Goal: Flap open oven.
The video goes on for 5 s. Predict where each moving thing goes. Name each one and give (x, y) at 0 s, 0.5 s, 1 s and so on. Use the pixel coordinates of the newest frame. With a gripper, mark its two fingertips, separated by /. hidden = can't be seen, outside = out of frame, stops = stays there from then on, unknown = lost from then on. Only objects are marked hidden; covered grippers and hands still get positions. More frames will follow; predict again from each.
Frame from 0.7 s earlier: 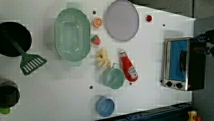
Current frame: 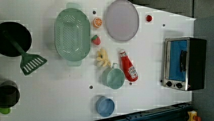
blue oven door with black handle: (177, 60) (177, 60) (177, 60) (177, 60) (177, 60) (177, 60) (177, 60) (177, 60) (172, 60) (168, 60) (162, 60)
black robot gripper: outside (193, 78)/(194, 81) (194, 73)/(195, 76) (197, 64)/(197, 66) (190, 62)/(190, 64) (186, 62)/(186, 64) (184, 61)/(184, 63) (182, 59)/(182, 61) (172, 59)/(172, 61) (163, 58)/(163, 60) (153, 60)/(153, 62)

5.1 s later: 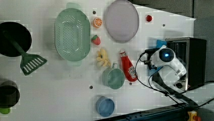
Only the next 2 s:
black robot gripper: (150, 60)/(150, 63) (149, 60)/(149, 62) (148, 54)/(148, 56) (167, 49)/(167, 51) (177, 46)/(177, 49)

